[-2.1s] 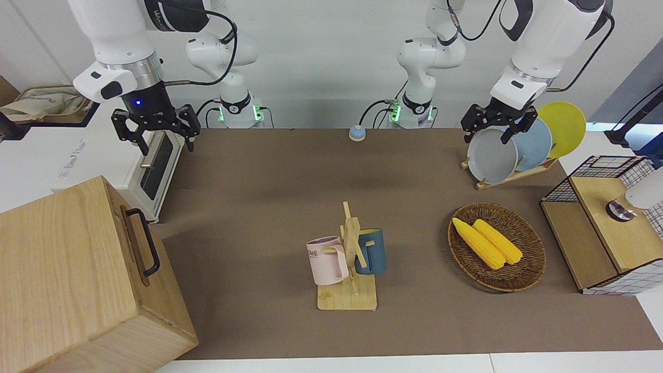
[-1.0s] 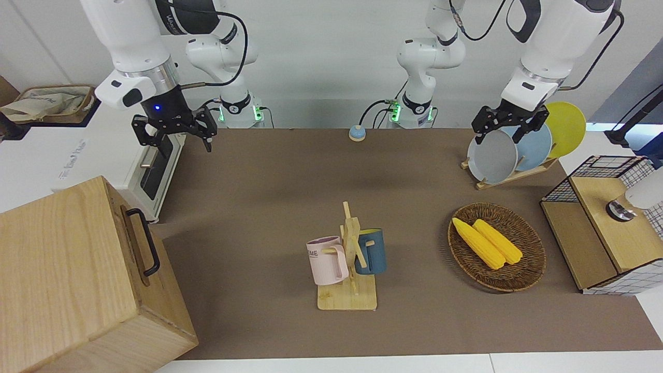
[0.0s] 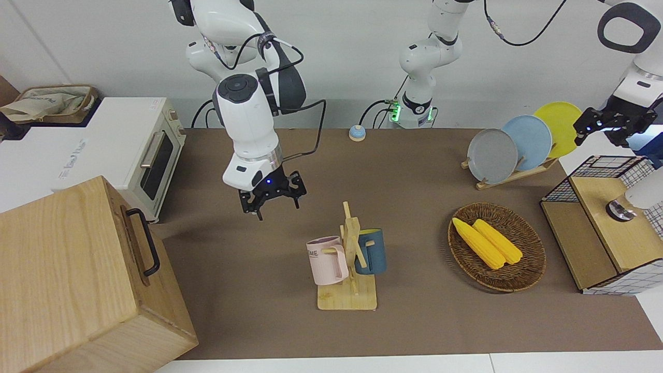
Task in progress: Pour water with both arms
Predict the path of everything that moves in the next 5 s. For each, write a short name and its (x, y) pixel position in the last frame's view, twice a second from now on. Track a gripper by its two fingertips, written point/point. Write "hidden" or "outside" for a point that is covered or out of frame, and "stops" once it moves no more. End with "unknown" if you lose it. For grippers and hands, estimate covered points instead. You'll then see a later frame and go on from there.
pink mug: (327, 260) (327, 260) (327, 260) (327, 260) (326, 262) (318, 264) (301, 265) (285, 262) (271, 252) (273, 228) (285, 196)
left gripper: (261, 220)/(298, 208) (274, 240)/(310, 228) (288, 253)/(316, 242) (300, 253)/(311, 247) (302, 254)/(307, 250) (294, 257)/(298, 252) (278, 258)/(282, 254) (262, 255)/(266, 251) (249, 245)/(253, 241) (252, 222)/(257, 218) (267, 191)/(272, 187)
right gripper: (577, 144)/(616, 144) (609, 151)/(644, 151) (632, 161)/(661, 160) (636, 175)/(658, 171) (635, 189)/(652, 181) (634, 195)/(650, 185) (631, 199)/(648, 187) (631, 202)/(648, 189) (634, 204)/(650, 190) (639, 201)/(654, 188) (647, 196)/(659, 184)

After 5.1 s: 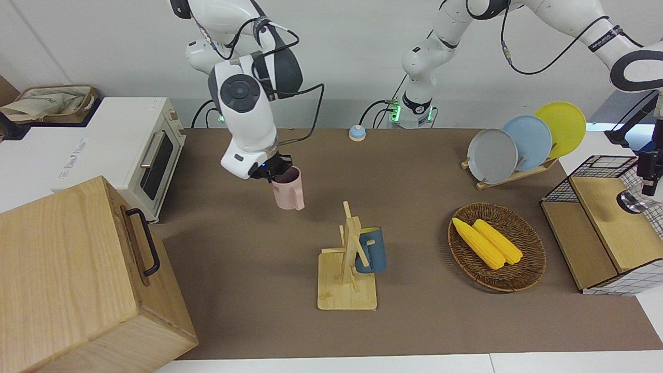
pink mug: (288, 188) (324, 186) (359, 184) (384, 184) (388, 187) (391, 189) stops
white bottle with silver cap: (654, 188) (632, 177) (611, 167) (585, 158) (550, 152) (514, 147) (484, 144) (457, 142) (430, 140) (417, 143) (407, 147)
left gripper: (270, 182)/(276, 179) (311, 179)/(316, 177) (352, 176)/(356, 174) (381, 175)/(385, 173) (385, 177)/(390, 175) (390, 179)/(395, 177) (354, 177)/(366, 176) (297, 173)/(320, 174) (240, 168)/(273, 172) (189, 174)/(228, 174) (150, 181)/(193, 176)
right gripper: (648, 195)/(661, 182) (621, 186)/(638, 173) (594, 177)/(614, 164) (565, 169)/(587, 156) (531, 163)/(554, 151) (497, 156)/(520, 147) (469, 152)/(492, 144) (443, 148)/(467, 141) (418, 145)/(443, 139) (405, 146)/(431, 142) (395, 149)/(422, 146)

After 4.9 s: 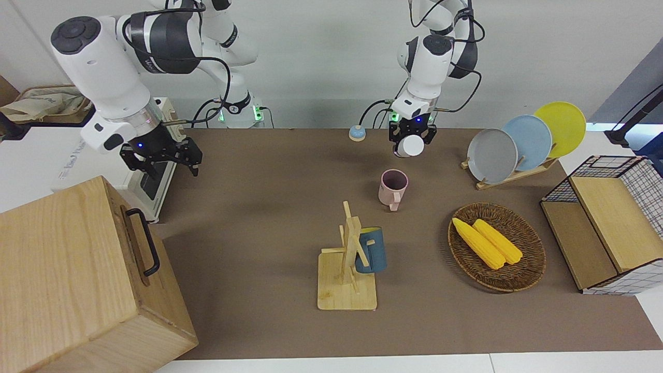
white bottle with silver cap: (409, 146) (402, 151) (401, 154) (401, 158) (402, 159) stops
left gripper: (153, 179)/(196, 175) (141, 184)/(186, 179) (141, 182)/(186, 177) (142, 180)/(187, 174) (139, 172)/(186, 165) (137, 164)/(184, 157) stops
right gripper: (397, 148)/(424, 145) (390, 153)/(417, 149) (390, 155)/(415, 151) (390, 156)/(413, 153) (391, 157)/(414, 155) (393, 158)/(415, 157) (394, 159)/(415, 158) (395, 157)/(417, 157) (397, 157)/(417, 159) stops

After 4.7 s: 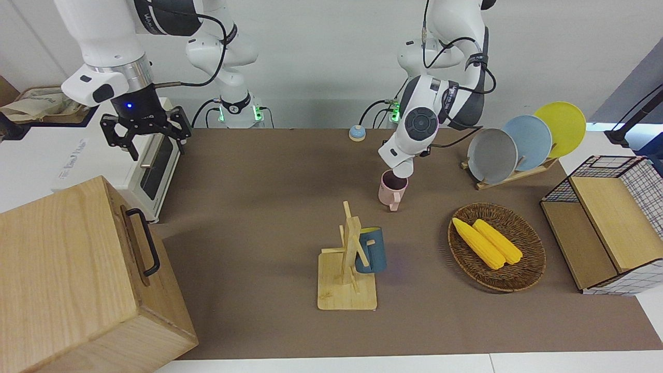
white bottle with silver cap: (403, 164) (402, 163) (401, 162) (400, 162) (399, 162) (398, 162) (398, 162) (398, 158) (399, 154) (405, 152) (433, 157)
right gripper: (395, 157)/(414, 162) (394, 156)/(413, 162) (393, 155)/(411, 162) (393, 154)/(409, 162) (392, 155)/(408, 162) (391, 155)/(408, 162) (390, 155)/(407, 162) (389, 153)/(409, 157) (388, 152)/(411, 153) (392, 152)/(418, 150) (418, 162)/(444, 156)

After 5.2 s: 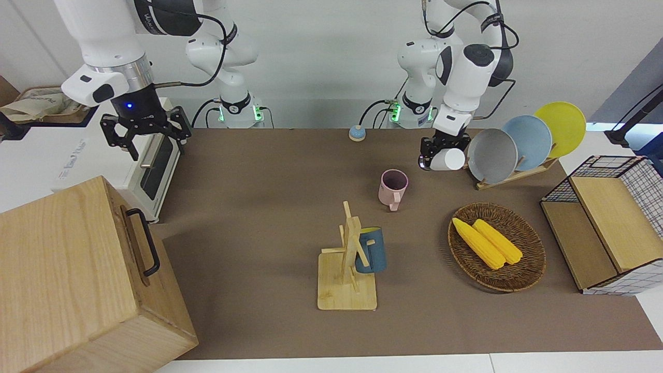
white bottle with silver cap: (444, 160) (504, 154) (561, 152) (617, 159) (643, 166) (649, 172) (649, 182) (650, 192) stops
right gripper: (429, 166)/(455, 159) (487, 164)/(511, 153) (541, 166)/(564, 151) (596, 175)/(616, 158) (624, 180)/(642, 163) (631, 183)/(649, 168) (632, 192)/(649, 177) (633, 200)/(650, 187) (633, 203)/(650, 189) (636, 202)/(653, 189) (641, 197)/(660, 185)

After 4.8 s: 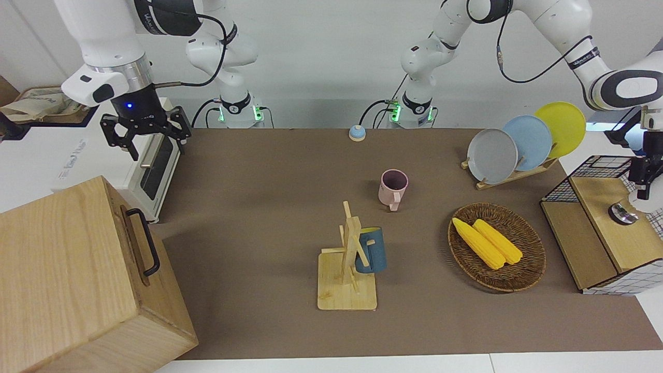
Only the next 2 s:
right gripper: (642, 199)/(659, 187) (639, 195)/(661, 182) (627, 178)/(660, 173) (603, 151)/(640, 151) (566, 142)/(605, 142)

